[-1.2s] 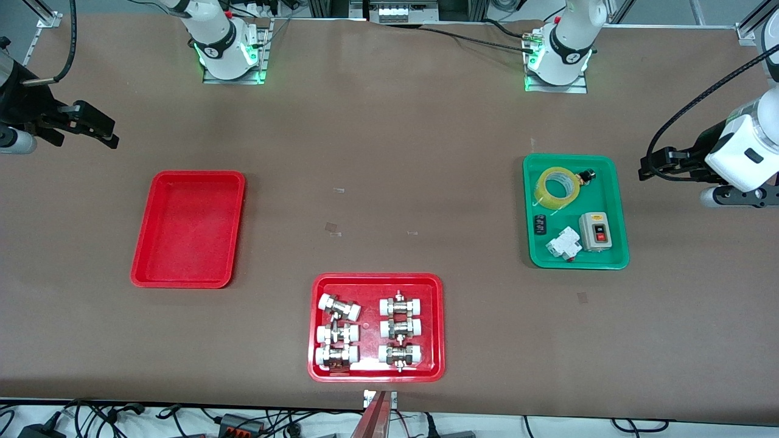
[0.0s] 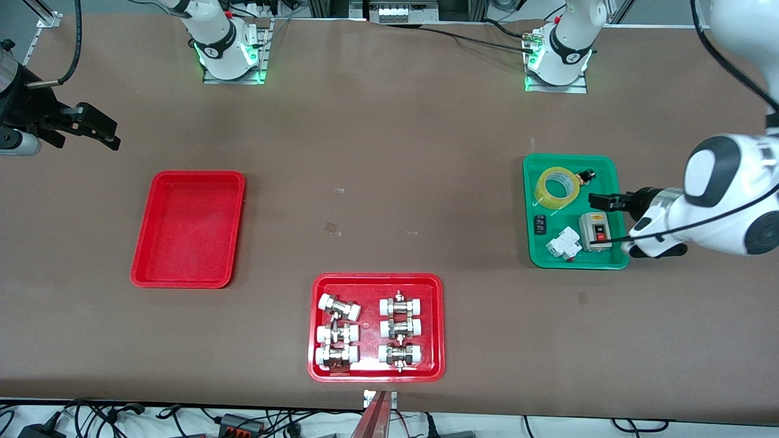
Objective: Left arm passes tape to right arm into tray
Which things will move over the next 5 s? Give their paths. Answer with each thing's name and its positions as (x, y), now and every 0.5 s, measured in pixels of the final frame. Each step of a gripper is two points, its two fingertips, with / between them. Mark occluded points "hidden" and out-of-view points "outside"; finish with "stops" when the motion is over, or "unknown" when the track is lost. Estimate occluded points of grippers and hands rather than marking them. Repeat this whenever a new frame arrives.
yellow tape roll: (557, 187) (557, 187) (557, 187) (557, 186) (562, 184) (568, 175) (516, 170) (427, 195) (386, 213) (346, 232) (317, 244)
robot's left gripper: (590, 197)/(624, 196) (561, 192)/(592, 191) (558, 182)/(588, 182) (563, 182)/(578, 182) (570, 183)/(577, 183) (596, 177)/(604, 178) (545, 165)/(554, 168) (420, 194)/(428, 195) (345, 205)/(351, 203) (327, 224)/(331, 219) (323, 230)/(328, 224)
robot's right gripper: (64, 143)/(115, 145) (67, 143)/(117, 145) (67, 143)/(118, 145) (67, 143)/(118, 145) (67, 143)/(118, 145) (68, 143)/(118, 145) (78, 143)/(128, 144) (105, 144)/(152, 143) (159, 165)/(191, 154) (208, 211)/(227, 192) (252, 247)/(267, 227)

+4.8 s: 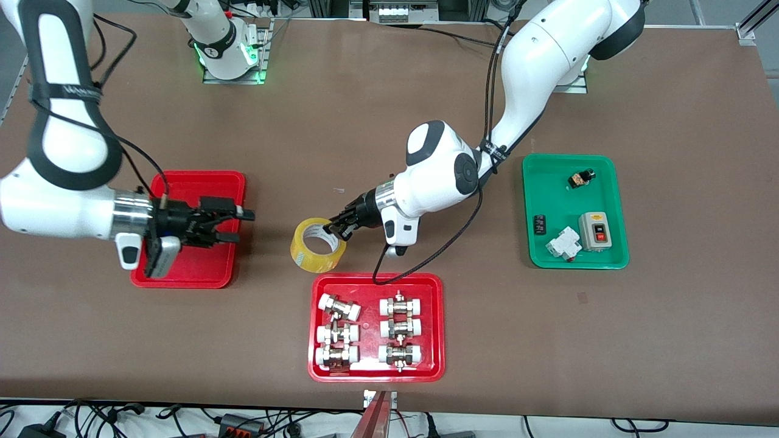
yellow tape roll: (318, 245) (317, 244) (317, 243) (318, 245) (304, 250) (247, 239) (198, 226) (199, 224) (195, 230) stops
robot's left gripper: (324, 230)/(328, 224) (322, 229)/(326, 223) (322, 229)/(326, 223) (322, 232)/(328, 224) (339, 250)/(359, 227) (488, 223)/(517, 198) (580, 197)/(625, 188) (596, 194)/(643, 191) (616, 187)/(663, 188) (624, 192)/(670, 190) (621, 187)/(668, 184)
robot's right gripper: (239, 238)/(254, 217) (283, 260)/(300, 243) (294, 262)/(309, 249) (297, 262)/(308, 252) (292, 264)/(303, 254) (215, 246)/(223, 239) (179, 233)/(184, 224) (178, 232)/(185, 221) (160, 245)/(178, 223) (130, 222)/(166, 204) (97, 162)/(144, 154)

